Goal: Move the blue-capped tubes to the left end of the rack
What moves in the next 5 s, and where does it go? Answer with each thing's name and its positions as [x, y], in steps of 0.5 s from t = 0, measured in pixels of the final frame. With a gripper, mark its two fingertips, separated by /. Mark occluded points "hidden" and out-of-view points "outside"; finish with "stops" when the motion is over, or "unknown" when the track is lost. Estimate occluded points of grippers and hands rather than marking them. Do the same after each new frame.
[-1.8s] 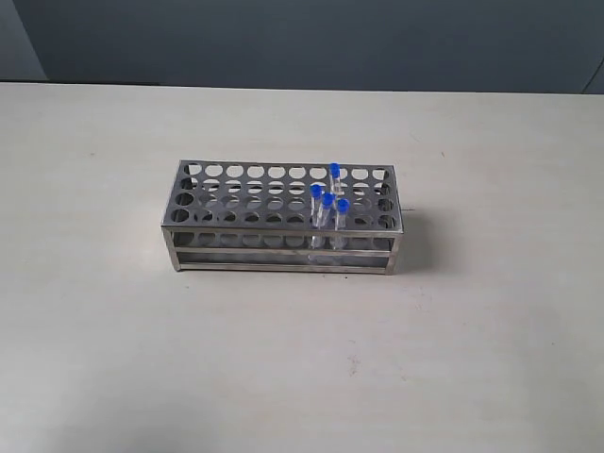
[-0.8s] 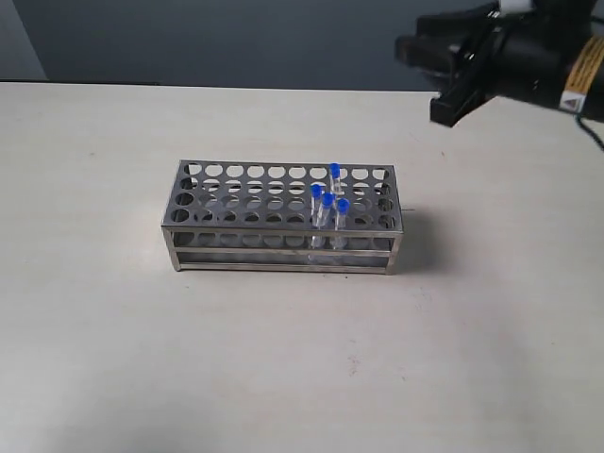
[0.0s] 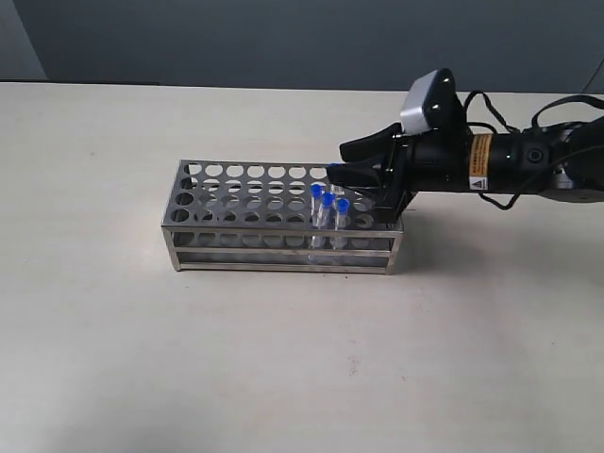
blue-capped test tube: [336, 193] [336, 193] [336, 193] [337, 184] [286, 109] [209, 99] [182, 126] [183, 128] [190, 149] [195, 172] [196, 179]
robot's right gripper: [327, 175]/[340, 151] [328, 170]/[343, 148] [330, 174]/[344, 151] [324, 182]/[330, 174] [285, 71]/[292, 59] [178, 82]/[184, 70] [167, 119]/[173, 109] [167, 116]/[173, 107] [175, 142]/[181, 132] [178, 162]/[195, 137] [288, 40]/[318, 20]

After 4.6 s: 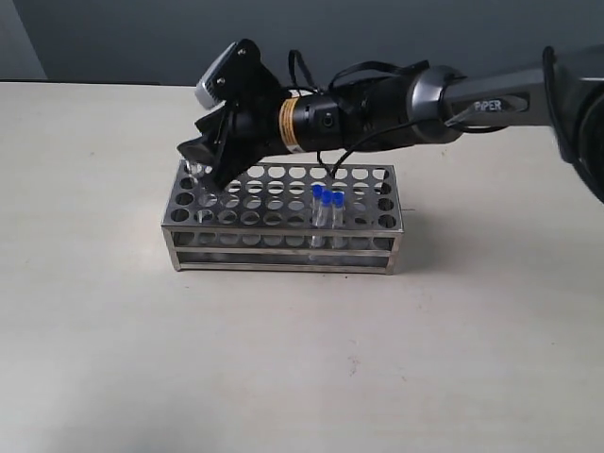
blue-capped test tube: [338, 226] [338, 226] [338, 226] [338, 226] [338, 226] [340, 199] [328, 99] [237, 125] [189, 154] [192, 188] [192, 195]
robot's right gripper: [182, 150]/[200, 125] [327, 72]/[357, 52] [345, 205]/[369, 185] [330, 216]/[353, 196] [330, 206]/[353, 185] [332, 207]/[342, 199] [307, 38]/[318, 28] [174, 106]/[183, 96] [175, 133]/[184, 124] [173, 164]/[195, 140] [234, 103]/[247, 92]

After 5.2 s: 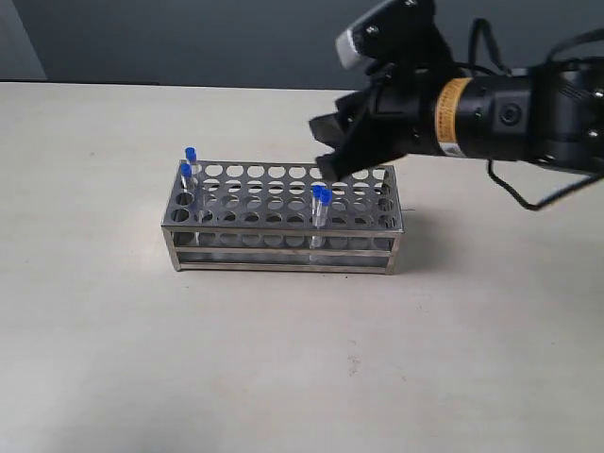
blue-capped test tube: [320, 227] [320, 227] [319, 226] [306, 217] [244, 182] [192, 156] [185, 175] [188, 196] [190, 207] stops
robot's right gripper: [311, 134]/[339, 111] [321, 216]/[349, 191] [307, 210]/[335, 187] [314, 204]/[323, 196] [289, 81]/[300, 71] [158, 141]/[167, 129] [167, 152]/[176, 140] [169, 173]/[177, 162] [186, 152]/[206, 127] [298, 125]/[321, 106] [291, 189]/[311, 170]

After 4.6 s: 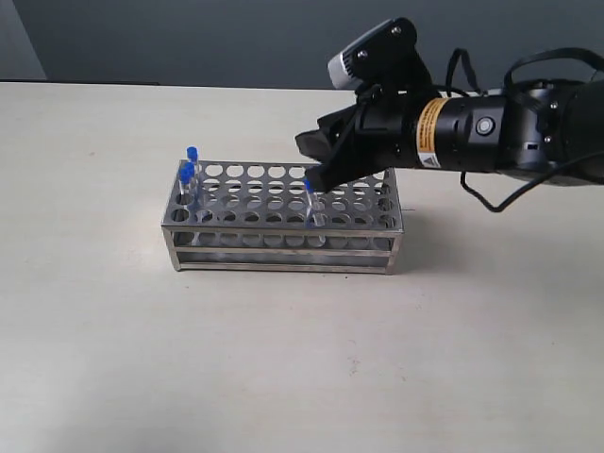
blue-capped test tube: [316, 211] [316, 211] [308, 171] [236, 142] [181, 157] [174, 177] [181, 207] [186, 224] stops
robot's right gripper: [296, 143]/[318, 125] [294, 194]/[314, 176] [300, 178]/[308, 171] [201, 86]/[210, 75] [150, 142]/[158, 131] [142, 150]/[150, 140] [153, 194]/[163, 179] [271, 22]/[272, 22] outside outside outside

